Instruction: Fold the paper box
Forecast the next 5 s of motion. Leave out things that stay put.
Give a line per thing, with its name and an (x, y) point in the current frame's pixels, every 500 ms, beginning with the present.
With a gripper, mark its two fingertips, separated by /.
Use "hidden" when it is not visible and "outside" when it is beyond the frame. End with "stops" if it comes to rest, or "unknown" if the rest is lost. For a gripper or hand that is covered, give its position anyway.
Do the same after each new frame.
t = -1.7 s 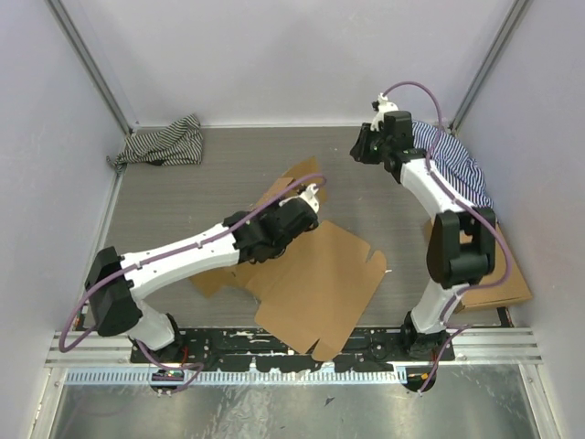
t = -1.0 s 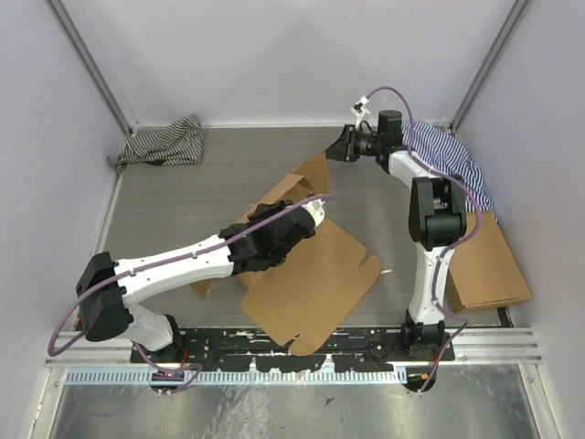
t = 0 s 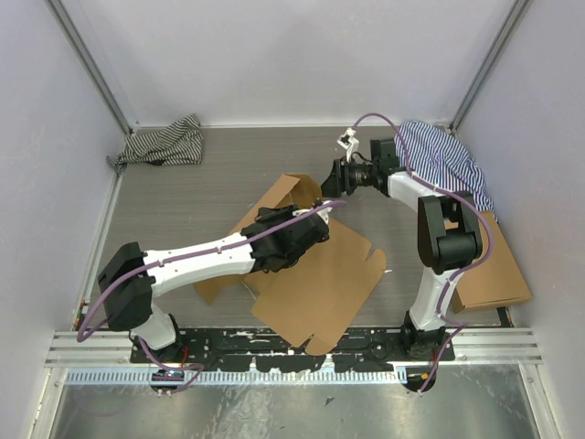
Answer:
brown cardboard box blank: (300, 265) (301, 266) (301, 266) (300, 263) (298, 260) (298, 258) (294, 253) (299, 252) (298, 263) stops
robot's left gripper: (263, 210)/(263, 210) (263, 210)/(263, 210) (264, 210)/(264, 210) (264, 211)/(264, 211) (264, 210)/(264, 210) (266, 208)/(266, 208) (264, 203)/(270, 211) (212, 186)/(236, 192) (201, 192)/(224, 192) (246, 193)/(261, 195) (251, 193)/(263, 195)
robot's right gripper: (315, 194)/(321, 190) (312, 210)/(318, 204) (306, 208)/(311, 199) (297, 204)/(301, 195) (295, 199)/(300, 192) (295, 194)/(296, 193) (303, 190)/(304, 190) (319, 189)/(319, 189) (326, 208)/(327, 208) (327, 208)/(328, 208) (321, 221)/(331, 218)

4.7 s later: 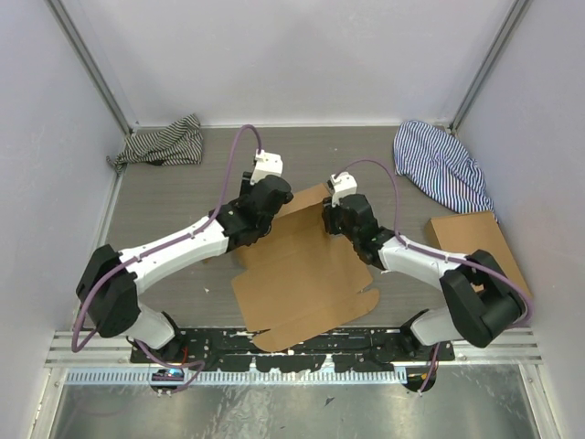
brown cardboard box blank: (299, 269) (299, 267) (299, 266) (293, 261) (296, 254) (303, 259) (304, 264) (309, 267) stops
robot's left gripper: (250, 193)/(263, 195) (251, 193)/(263, 194) (245, 193)/(260, 195) (207, 182)/(227, 180) (181, 205)/(199, 199) (175, 190)/(193, 180) (206, 198)/(217, 192) (227, 210)/(239, 208) (235, 231)/(247, 231) (234, 236)/(246, 237) (235, 239)/(248, 241)
robot's right gripper: (323, 214)/(330, 212) (327, 219)/(327, 219) (325, 218)/(334, 216) (324, 210)/(333, 209) (341, 202)/(342, 202) (345, 210)/(346, 210) stops

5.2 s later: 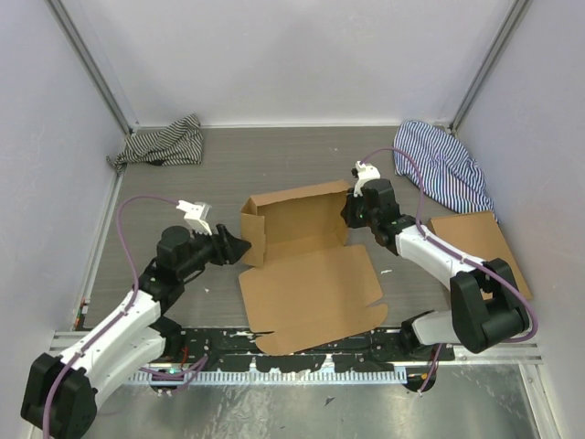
brown cardboard box blank: (308, 270) (309, 271) (310, 272) (306, 271) (301, 270) (299, 273) (297, 276) (294, 274) (294, 274) (294, 273) (292, 267)
robot's left gripper: (237, 241)/(250, 243) (241, 233)/(254, 236) (249, 237)/(262, 240) (252, 236)/(267, 238) (245, 232)/(258, 233) (243, 227)/(243, 227) (239, 234)/(249, 234) (220, 235)/(243, 233) (217, 246)/(239, 244) (207, 243)/(230, 240) (187, 233)/(211, 226)
robot's right gripper: (342, 213)/(343, 213) (342, 213)/(343, 213) (341, 214)/(342, 213) (341, 214)/(342, 214) (340, 216)/(341, 215) (340, 220)/(341, 219) (340, 222)/(342, 222) (334, 215)/(341, 215) (328, 214)/(339, 213) (329, 215)/(341, 214) (327, 192)/(345, 191)

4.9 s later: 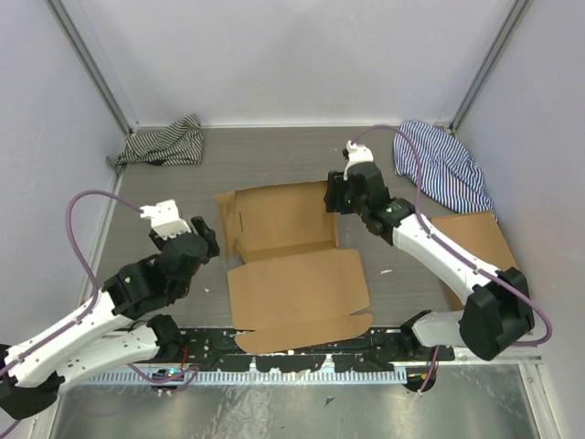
brown cardboard box blank: (292, 268) (292, 260) (293, 255) (300, 249) (302, 245) (302, 243) (302, 240) (302, 240) stops
robot's left gripper: (188, 236)/(212, 230) (187, 219)/(207, 209) (191, 225)/(209, 215) (187, 239)/(203, 228) (207, 219)/(219, 208) (220, 195)/(225, 186) (209, 201)/(214, 193) (212, 201)/(216, 193) (207, 199)/(210, 193) (216, 193)/(216, 186) (212, 195)/(211, 189)
robot's right gripper: (327, 197)/(345, 196) (321, 191)/(333, 190) (326, 204)/(332, 204) (337, 206)/(337, 206) (341, 196)/(342, 196) (338, 193)/(339, 193) (341, 191)/(341, 191) (338, 189)/(339, 189) (338, 193)/(338, 193) stops

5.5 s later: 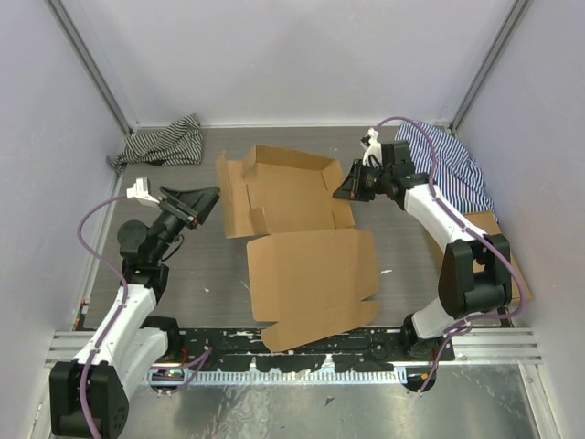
brown cardboard box blank: (302, 244) (300, 253) (300, 264) (301, 267) (303, 270) (305, 264) (304, 261) (304, 262) (306, 268) (303, 271) (302, 266)
robot's left gripper: (218, 194)/(217, 187) (225, 193)/(224, 185) (242, 203)/(244, 196) (232, 209)/(240, 203) (204, 236)/(214, 223) (212, 230)/(218, 217) (231, 212)/(231, 201) (239, 202)/(237, 192) (242, 201)/(240, 192) (253, 210)/(252, 203) (240, 182)/(241, 177)
robot's right gripper: (334, 196)/(335, 196) (332, 202)/(333, 202) (336, 210)/(336, 210) (338, 216)/(339, 216) stops

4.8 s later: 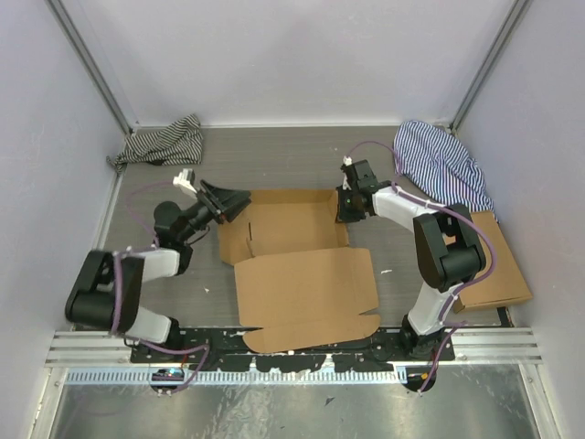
brown cardboard box blank: (300, 272) (306, 253) (305, 241) (302, 234) (298, 238) (295, 245) (297, 255) (304, 263) (308, 270) (306, 273) (299, 273)
robot's left gripper: (249, 198)/(248, 191) (216, 183)/(220, 174) (217, 183)/(220, 174) (220, 180)/(221, 172) (226, 178)/(226, 170) (229, 180)/(229, 172) (237, 189)/(239, 181) (245, 208)/(251, 201) (249, 222)/(258, 217) (251, 237)/(262, 234) (248, 241)/(250, 241)
robot's right gripper: (339, 221)/(340, 221) (347, 214)/(348, 214) (343, 199)/(343, 200) (339, 196)/(339, 196) (331, 200)/(332, 200) (328, 200)/(329, 200) (329, 202)/(330, 202) (336, 206)/(336, 206) (336, 214)/(337, 214) (336, 220)/(337, 219) (333, 220)/(334, 220)

